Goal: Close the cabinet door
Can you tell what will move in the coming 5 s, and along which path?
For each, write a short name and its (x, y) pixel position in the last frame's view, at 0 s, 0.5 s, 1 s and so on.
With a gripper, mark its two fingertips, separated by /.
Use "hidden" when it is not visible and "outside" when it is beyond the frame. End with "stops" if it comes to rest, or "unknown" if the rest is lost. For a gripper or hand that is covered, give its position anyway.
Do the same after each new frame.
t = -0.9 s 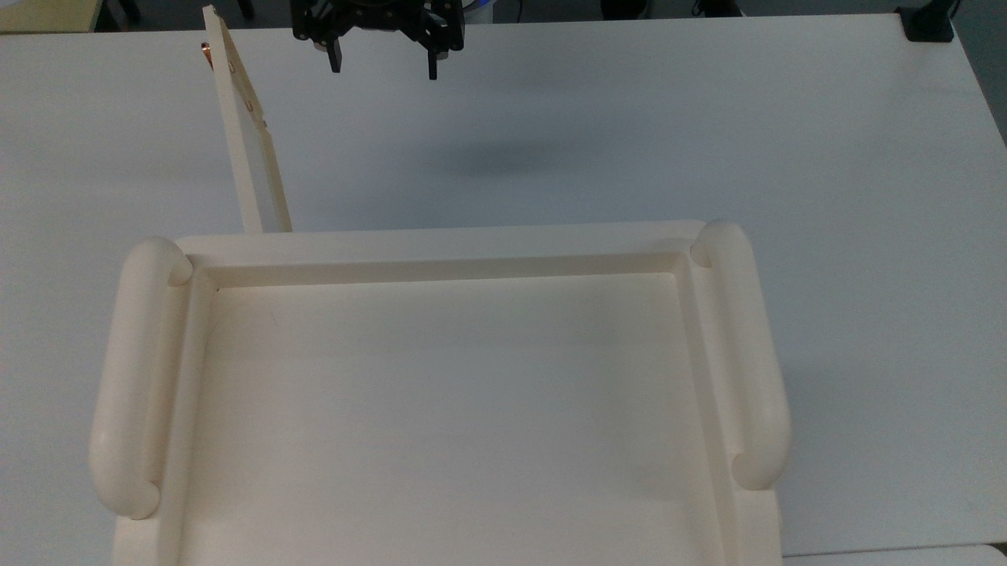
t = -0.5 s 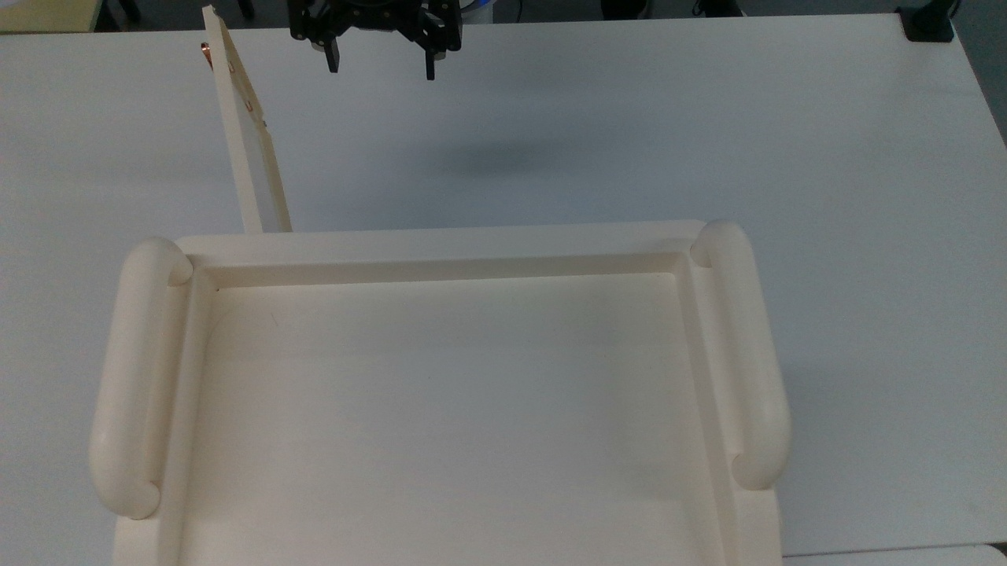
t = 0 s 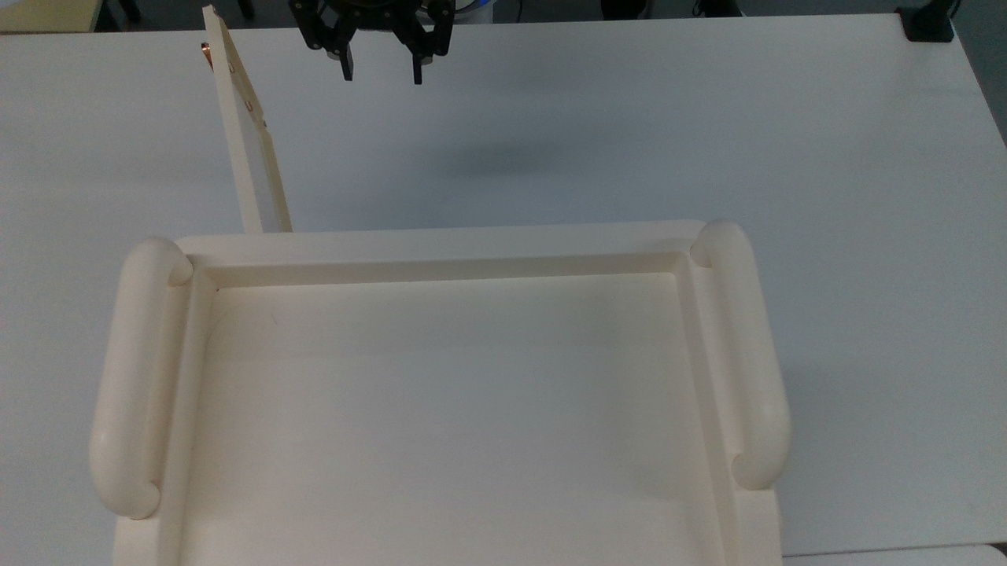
cream cabinet door: (256, 170) (256, 170) (256, 170) (256, 170) (256, 170) (320, 176) (455, 248) hidden hidden hidden hidden
gripper: (355, 77)/(418, 80) (381, 79)/(382, 79) (312, 27)/(313, 27) (149, 2)/(150, 2) (137, 83)/(138, 84) (267, 125)/(268, 125) (383, 229)/(384, 229) (386, 262)/(387, 262) (383, 275)/(384, 275) (389, 267)/(390, 267) (405, 147)/(406, 147)

